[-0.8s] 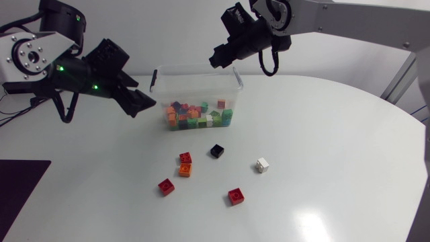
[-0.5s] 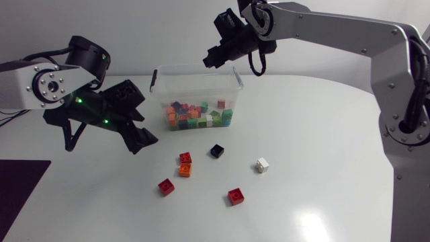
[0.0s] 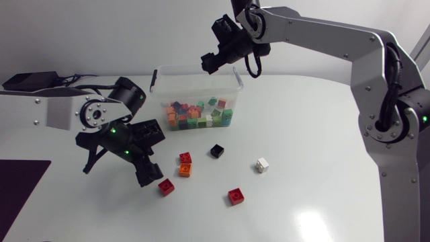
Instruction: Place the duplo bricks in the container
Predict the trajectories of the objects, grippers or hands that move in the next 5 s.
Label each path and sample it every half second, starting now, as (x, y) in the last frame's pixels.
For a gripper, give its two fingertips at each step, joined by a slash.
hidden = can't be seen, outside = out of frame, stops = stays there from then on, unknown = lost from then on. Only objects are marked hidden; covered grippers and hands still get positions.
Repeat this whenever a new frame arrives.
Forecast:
red duplo brick: (166, 187) (166, 187) (166, 187) (164, 158) (162, 121) (164, 98) (168, 81) (169, 81) (173, 60) (186, 104) (184, 107)
white duplo brick: (262, 165) (262, 165) (262, 165) (262, 165) (262, 165) (262, 165) (261, 165) (267, 168) (260, 126) (232, 85) (213, 77)
robot's left gripper: (152, 157)/(162, 182) (155, 178)/(163, 203) (163, 186)/(168, 199) (161, 184)/(164, 193) (158, 135)/(163, 143) (160, 97)/(166, 104) (165, 87)/(171, 94) (166, 86)/(172, 93) (170, 64)/(177, 68) (160, 59)/(179, 71) (144, 90)/(159, 114)
robot's right gripper: (201, 72)/(218, 63) (221, 80)/(242, 68) (240, 119)/(261, 105) (252, 153)/(271, 140) (259, 167)/(272, 159) (258, 171)/(269, 164) (255, 174)/(269, 166) (261, 172)/(268, 168) (251, 132)/(259, 127) (224, 89)/(232, 85) (206, 80)/(213, 77)

